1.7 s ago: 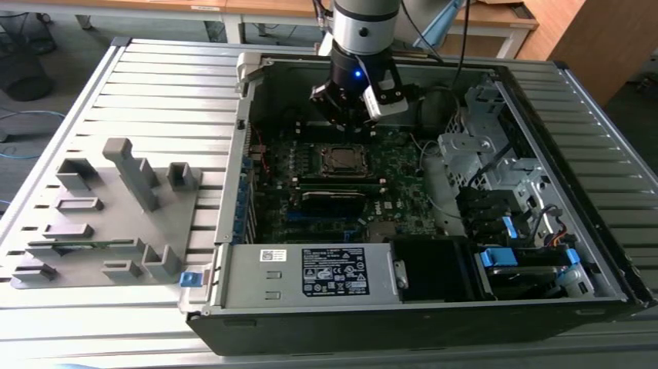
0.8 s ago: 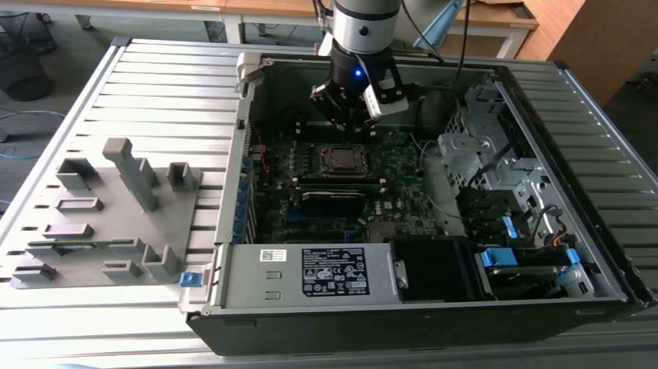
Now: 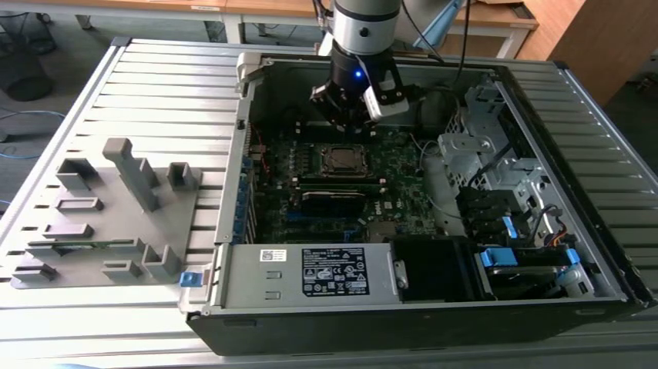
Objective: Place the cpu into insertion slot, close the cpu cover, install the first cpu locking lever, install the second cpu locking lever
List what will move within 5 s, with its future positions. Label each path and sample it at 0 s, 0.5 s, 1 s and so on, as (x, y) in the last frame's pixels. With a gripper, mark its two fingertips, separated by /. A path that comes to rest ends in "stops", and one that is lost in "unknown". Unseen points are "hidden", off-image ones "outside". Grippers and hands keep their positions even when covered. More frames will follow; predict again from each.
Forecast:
gripper: (351, 141)/(351, 140) (351, 141)/(351, 141) (351, 141)/(351, 141) (351, 142)/(351, 142) (351, 144)/(351, 143) (351, 145)/(351, 145) (352, 148)/(351, 148) (352, 149)/(351, 149) stops

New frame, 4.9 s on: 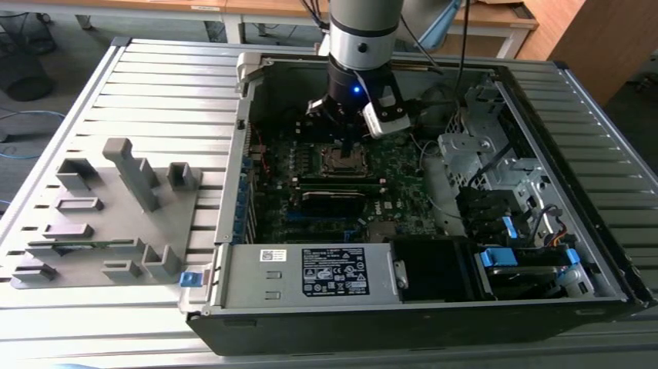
gripper: (350, 154)/(349, 154) (347, 155)/(347, 155) (345, 156)/(345, 156) (341, 158)/(341, 158) (336, 160)/(336, 160) (335, 163)/(334, 163) (334, 164)/(334, 164) stops

